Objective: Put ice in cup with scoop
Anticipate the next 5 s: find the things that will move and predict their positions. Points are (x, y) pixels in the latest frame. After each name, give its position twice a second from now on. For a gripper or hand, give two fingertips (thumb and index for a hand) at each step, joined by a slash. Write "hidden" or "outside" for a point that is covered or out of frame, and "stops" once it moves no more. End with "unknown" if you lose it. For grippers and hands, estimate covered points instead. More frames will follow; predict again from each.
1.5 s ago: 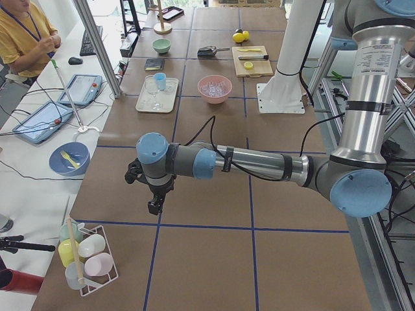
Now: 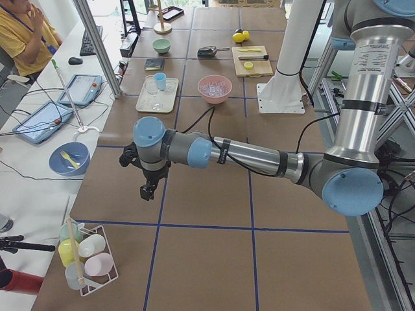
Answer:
hand on the left: (33, 11)/(32, 5) (36, 22)/(37, 19) (40, 33)/(43, 33) (42, 42)/(47, 45) (42, 42)/(47, 45) (42, 43)/(47, 46) (42, 42)/(47, 45) (43, 42)/(47, 44) (43, 41)/(48, 43) stops
robot's left gripper: (151, 196)/(164, 177) (135, 178)/(152, 162) (134, 157)/(152, 145) (159, 126)/(177, 122) (184, 115)/(200, 113) (200, 110)/(215, 110) (205, 107)/(220, 107) (208, 103)/(223, 103) stops
robot's right gripper: (207, 6)/outside (206, 6)/(204, 0) (203, 6)/(201, 0) (202, 8)/(199, 2) (203, 11)/(200, 6) (205, 18)/(203, 13) (210, 24)/(208, 18) (212, 29)/(212, 23) (217, 39)/(217, 33) (223, 49)/(224, 43) (227, 54)/(227, 48)

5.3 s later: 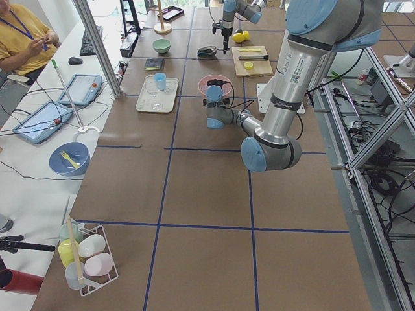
metal scoop: (210, 51) (210, 51) (209, 51) (208, 52) (208, 52) (212, 53) (216, 55) (221, 56) (223, 62) (225, 68) (226, 71)
robot's right gripper: (227, 54)/(228, 50) (228, 54)/(228, 51) (227, 54)/(227, 52) (227, 52)/(226, 50) (225, 50)/(223, 48) (224, 43)/(221, 42) (231, 41)/(228, 40) (235, 44)/(232, 42) (237, 49)/(234, 48) (239, 52)/(235, 51) (239, 53)/(236, 52)

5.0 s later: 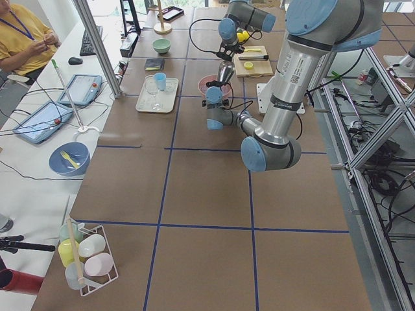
metal scoop: (226, 71) (224, 74) (222, 77) (221, 78) (220, 80) (219, 81) (218, 82) (217, 81) (217, 80) (216, 78) (215, 71)
robot's right gripper: (239, 53)/(236, 52) (237, 56)/(234, 55) (235, 61)/(232, 59) (233, 66)/(230, 64) (231, 70)/(228, 68) (231, 72)/(228, 70) (230, 73)/(227, 72) (229, 76)/(226, 74) (229, 76)/(226, 75) (229, 72)/(226, 71) (230, 64)/(227, 63)

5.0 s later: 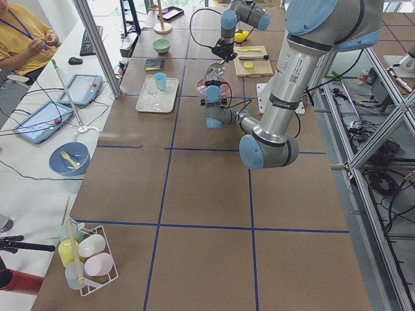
metal scoop: (215, 71) (213, 67) (205, 62) (196, 56) (187, 51) (180, 54) (173, 59) (169, 62) (170, 60) stops
robot's right gripper: (230, 64)/(227, 63) (228, 59)/(225, 57) (226, 54)/(223, 52) (220, 47)/(217, 45) (206, 44)/(203, 42) (192, 51)/(190, 50) (189, 55)/(187, 53) (189, 52)/(187, 50) (189, 47)/(187, 45) stops

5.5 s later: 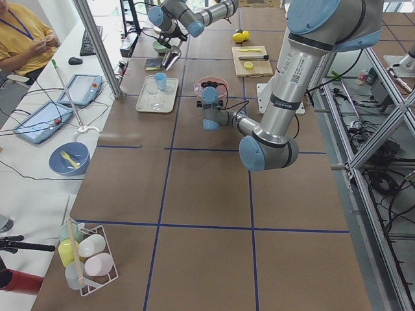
metal scoop: (172, 57) (170, 53) (168, 49) (172, 42) (177, 35) (182, 27) (192, 34) (202, 41) (207, 45) (208, 48) (210, 50)
robot's right gripper: (189, 40)/(187, 39) (188, 37)/(185, 35) (187, 35)/(184, 34) (185, 30)/(184, 28) (193, 27)/(192, 25) (204, 25)/(203, 23) (215, 33)/(214, 31) (222, 44)/(222, 42) (228, 50)/(228, 48) (229, 54)/(229, 52) (227, 54)/(227, 49)

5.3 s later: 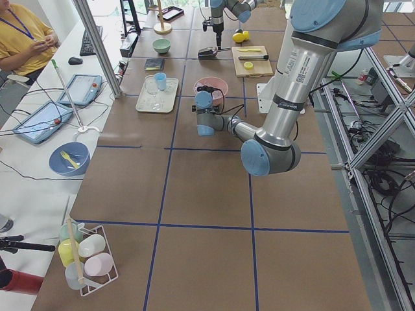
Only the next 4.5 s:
hand on the left: (43, 41)/(48, 43) (42, 41)/(47, 43) (42, 41)/(47, 43) (37, 40)/(42, 39) (31, 38)/(35, 35) (34, 38)/(38, 36) (37, 38)/(42, 38) (38, 38)/(43, 39) (39, 37)/(44, 39) (40, 36)/(45, 38)
robot's left gripper: (198, 111)/(213, 111) (198, 110)/(213, 111) (193, 110)/(209, 111) (176, 118)/(192, 118) (152, 144)/(169, 140) (128, 178)/(146, 166) (131, 209)/(146, 190) (157, 230)/(168, 208) (161, 224)/(168, 201) (163, 225)/(173, 203)
robot's right gripper: (221, 49)/(222, 42) (210, 30)/(209, 23) (214, 10)/(212, 4) (225, 5)/outside stops

